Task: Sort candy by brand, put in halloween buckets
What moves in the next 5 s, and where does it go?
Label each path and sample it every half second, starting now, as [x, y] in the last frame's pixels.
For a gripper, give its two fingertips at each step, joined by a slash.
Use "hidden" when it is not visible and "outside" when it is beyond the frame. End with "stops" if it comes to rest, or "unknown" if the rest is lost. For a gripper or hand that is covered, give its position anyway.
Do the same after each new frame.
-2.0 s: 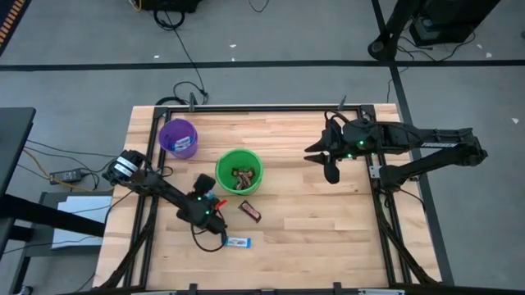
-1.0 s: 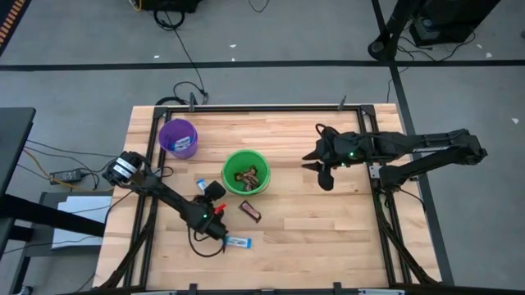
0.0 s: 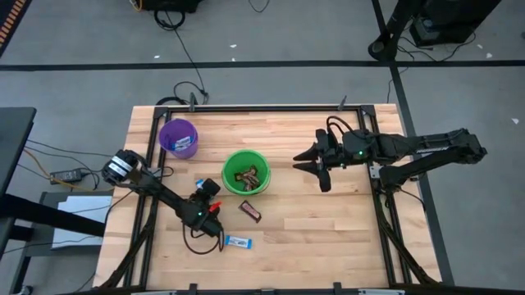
blue and white candy bar: [203, 190] [194, 191] [186, 185] hidden hidden hidden [163, 127] [169, 136] hidden hidden hidden
robot's left gripper: [202, 193]/[201, 193] [190, 193]/[190, 193] [188, 191]/[188, 191] [206, 185]/[206, 185] [204, 170]/[204, 170] [179, 133]/[179, 133] [167, 127]/[167, 127] [174, 137]/[174, 137] [174, 139]/[174, 138] [179, 142]/[188, 141] [216, 128]/[216, 135]
robot's right gripper: [293, 166]/[293, 159] [293, 168]/[294, 160] [294, 169]/[294, 162] [293, 172]/[293, 164] [294, 176]/[293, 168] [294, 176]/[293, 168] [294, 175]/[293, 167] [294, 176]/[293, 168] [294, 177]/[293, 169] [294, 177]/[293, 169] [297, 186]/[295, 178]

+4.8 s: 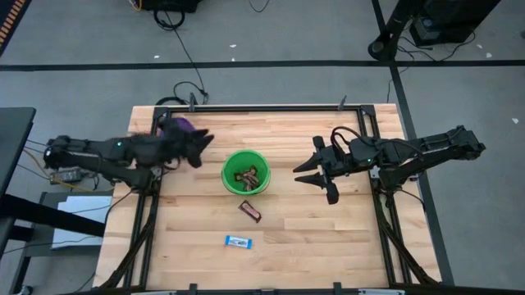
robot's left gripper: [209, 131]/[214, 136] [254, 170]/[254, 181] [243, 170]/[245, 181] [224, 161]/[226, 172] [208, 155]/[209, 167] [198, 148]/[198, 160] stops
robot's right gripper: [295, 180]/[293, 171] [305, 199]/[300, 192] [317, 222]/[312, 217] [288, 222]/[284, 217] [279, 209]/[279, 202] [267, 233]/[268, 227] [264, 226]/[266, 220] [269, 213]/[270, 206] [267, 219]/[268, 212] [260, 218]/[265, 206] [255, 221]/[262, 209]

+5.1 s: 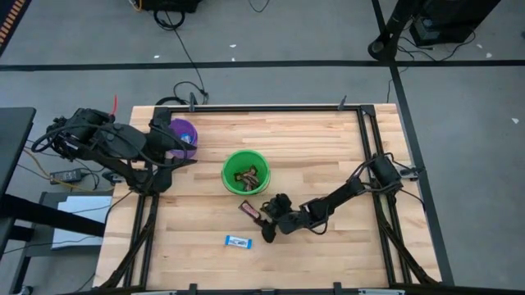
brown candy bar: [250, 211] [247, 213] [244, 214] [248, 219] [252, 226] [264, 217] [268, 208] [265, 198] [254, 183] [243, 168] [249, 174]
robot's right gripper: [254, 220]/[260, 209] [244, 221]/[251, 209] [247, 220]/[252, 213] [248, 223]/[249, 223] [253, 225]/[253, 225] [268, 210]/[268, 210] [268, 204]/[269, 203] [275, 197]/[274, 197] [250, 186]/[250, 186] [246, 166]/[246, 166] [252, 174]/[252, 174]

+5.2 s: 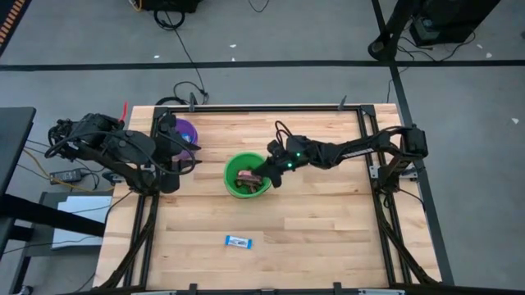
robot's left gripper: [201, 149]/[202, 161] [200, 149]/[201, 161] [193, 141]/[194, 152] [207, 166]/[205, 175] [216, 155]/[216, 164] [224, 122]/[228, 130] [225, 128]/[230, 130] [231, 135]/[235, 137] [234, 143]/[235, 143] [235, 151]/[235, 151] [234, 161]/[234, 161]
robot's right gripper: [252, 173]/[252, 172] [252, 171]/[253, 166] [254, 155]/[251, 149] [286, 138]/[284, 130] [284, 152]/[284, 144] [283, 153]/[282, 145] [283, 156]/[282, 148] [283, 157]/[282, 148] [283, 156]/[282, 147] [284, 155]/[282, 147] [283, 151]/[282, 144]

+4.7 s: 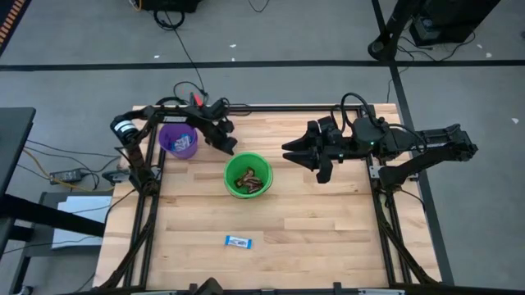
blue and white candy bar: hidden hidden hidden hidden [237, 154] [244, 140] [243, 132] stops
robot's left gripper: [234, 154]/[234, 154] [236, 161]/[236, 161] [237, 163]/[237, 163] [236, 165]/[236, 165] [239, 157]/[239, 157] [239, 142]/[239, 142] [240, 124]/[240, 124] [239, 131]/[241, 136] [235, 122]/[240, 136] [237, 128]/[242, 140] [238, 130]/[241, 137]
robot's right gripper: [284, 155]/[283, 147] [283, 148]/[282, 140] [283, 148]/[282, 140] [284, 148]/[282, 140] [284, 147]/[282, 140] [284, 148]/[282, 140] [285, 154]/[282, 145] [286, 165]/[283, 155] stops

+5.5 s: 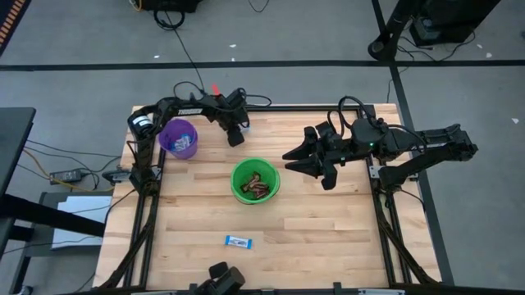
blue and white candy bar: [241, 129] [240, 126] [237, 121] [233, 117] hidden hidden hidden hidden [179, 141] [181, 143] hidden
robot's left gripper: [237, 131]/[238, 133] [238, 126]/[238, 126] [234, 128]/[234, 128] [229, 115]/[229, 115] [211, 101]/[211, 101] [183, 84]/[183, 84] [166, 88]/[166, 88] [164, 110]/[164, 110] [160, 111]/[165, 111] [202, 123]/[206, 124] [240, 165]/[241, 169]
robot's right gripper: [286, 166]/[283, 157] [286, 168]/[283, 158] [288, 172]/[284, 162] [291, 178]/[286, 167] [297, 183]/[291, 172] [306, 182]/[299, 170] [315, 178]/[308, 166] [313, 172]/[307, 160] [313, 172]/[307, 160] [313, 172]/[307, 160] [303, 178]/[297, 166]

